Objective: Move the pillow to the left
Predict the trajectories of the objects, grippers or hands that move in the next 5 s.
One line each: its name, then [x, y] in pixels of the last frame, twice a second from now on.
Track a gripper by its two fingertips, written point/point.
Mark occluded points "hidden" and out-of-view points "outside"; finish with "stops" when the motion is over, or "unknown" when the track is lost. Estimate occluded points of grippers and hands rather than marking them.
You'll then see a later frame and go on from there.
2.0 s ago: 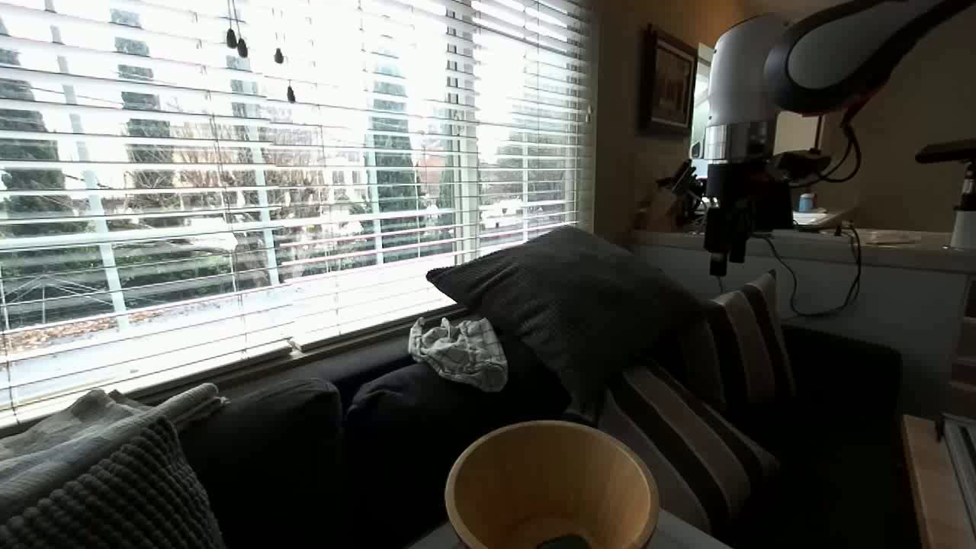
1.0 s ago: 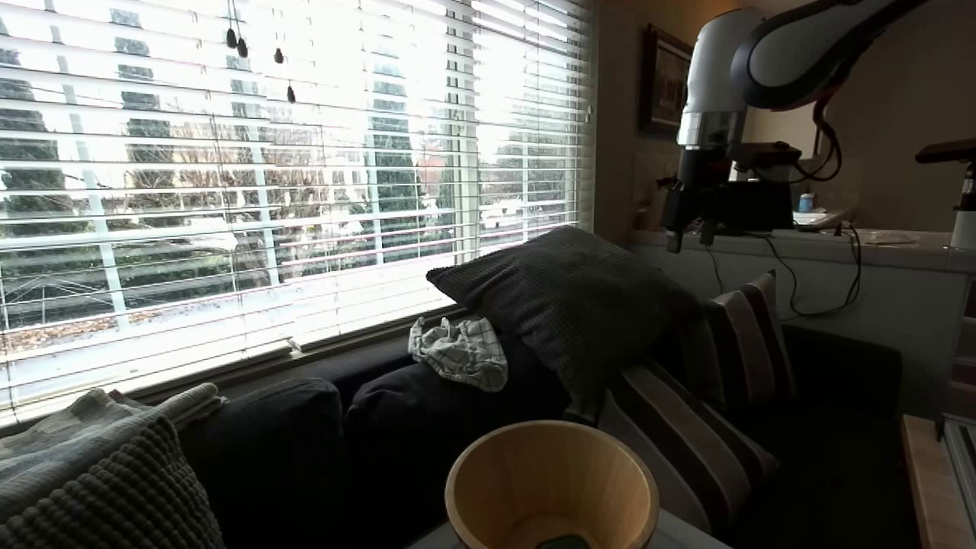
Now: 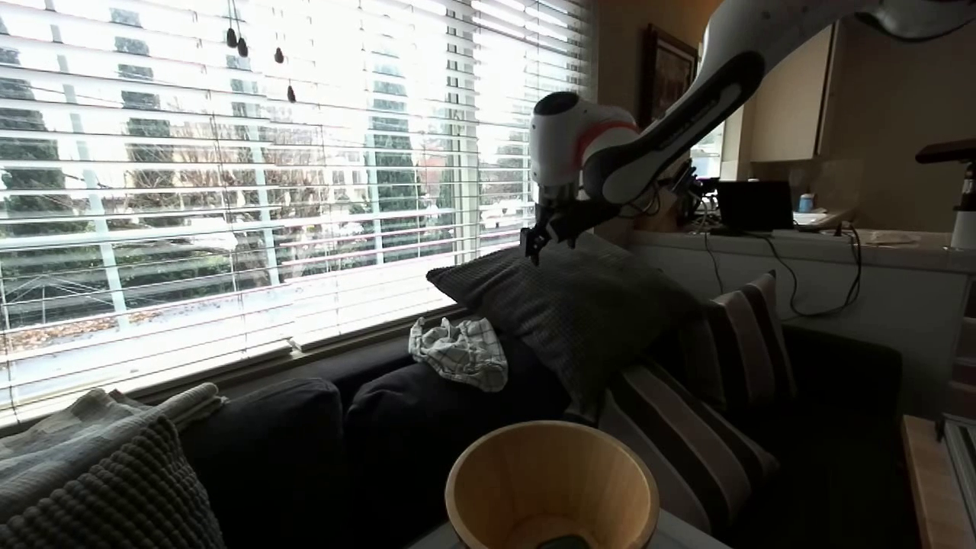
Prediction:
dark gray ribbed pillow: [572, 302] [572, 302] [572, 302] [574, 306] [576, 308] [573, 302] [571, 289] [567, 271] [570, 247] [588, 243] [605, 240]
gripper: [571, 245]/[538, 261] [552, 274]/[521, 291] [552, 288]/[523, 307] [563, 300]/[535, 318] [562, 305]/[547, 315] [549, 294]/[547, 295] [560, 261]/[558, 262] [576, 219]/[574, 220] [574, 170]/[572, 170] [573, 140]/[571, 139] [596, 113]/[594, 112]

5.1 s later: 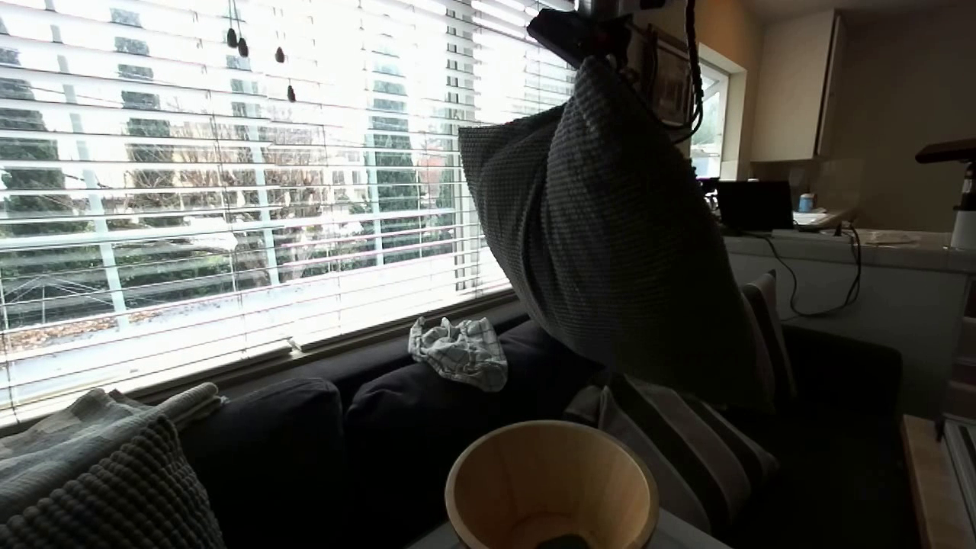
dark gray ribbed pillow: [610, 239] [614, 247] [652, 224] [686, 168] [631, 137] [507, 175] [343, 215] [282, 226] [319, 251] [290, 302] [288, 302]
gripper: [606, 108]/[604, 106] [608, 109]/[607, 108] [632, 67]/[631, 65] outside outside outside outside outside [356, 42]/[354, 38] [335, 111]/[333, 108] [306, 125]/[303, 123]

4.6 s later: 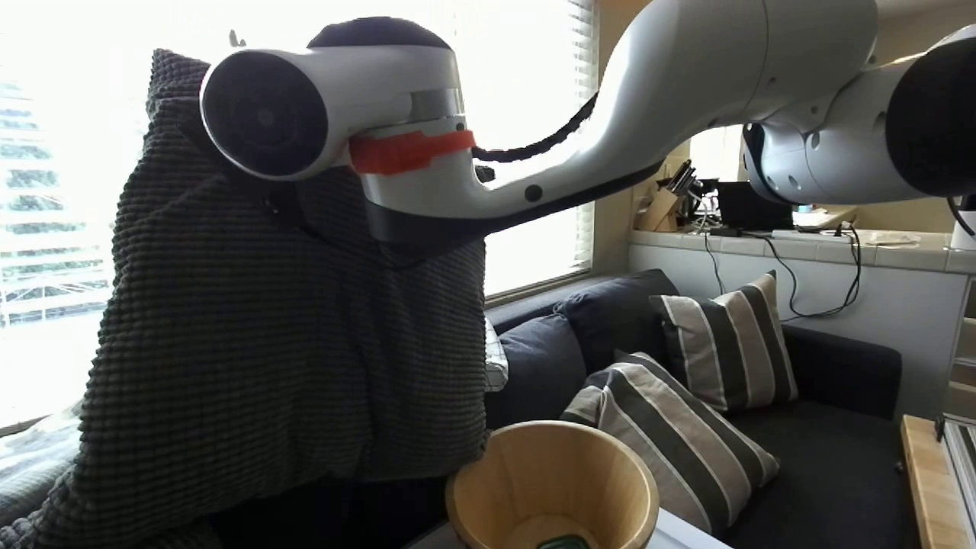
dark gray ribbed pillow: [284, 313] [289, 299] [295, 285] [315, 286] [336, 288] [356, 292] [343, 328] [324, 358] [300, 380] [277, 402] [265, 412]
gripper: [328, 116]/[325, 112] [309, 126]/[305, 124] [346, 108]/[343, 106] [364, 87]/[361, 85] [373, 91]/[370, 90] [362, 120]/[358, 120] [353, 159]/[349, 159] [351, 215]/[347, 215] [357, 229]/[339, 230] [399, 139]/[346, 130] [504, 125]/[452, 129]

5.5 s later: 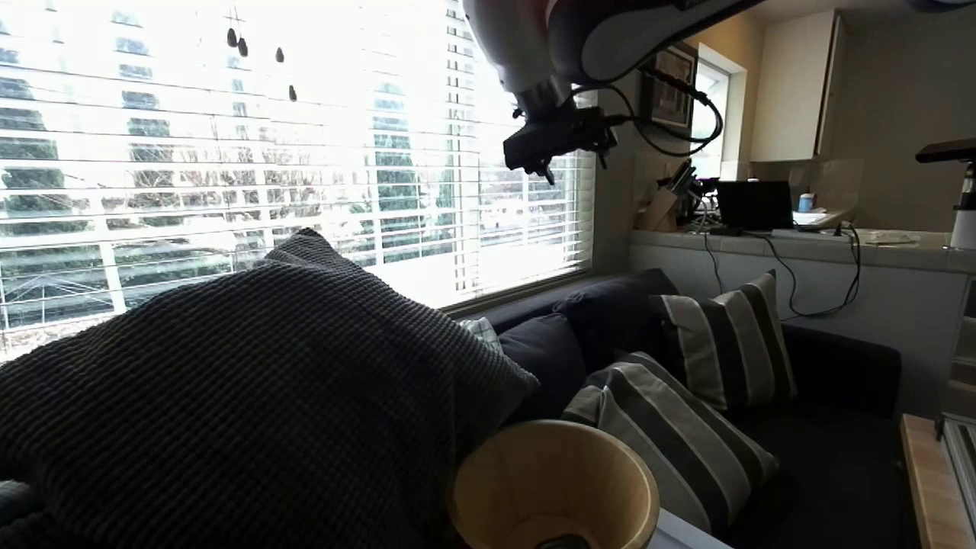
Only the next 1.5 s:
gripper: [602, 163]/[554, 178] [697, 209]/[646, 230] [731, 219]/[679, 238] [730, 218]/[678, 237]

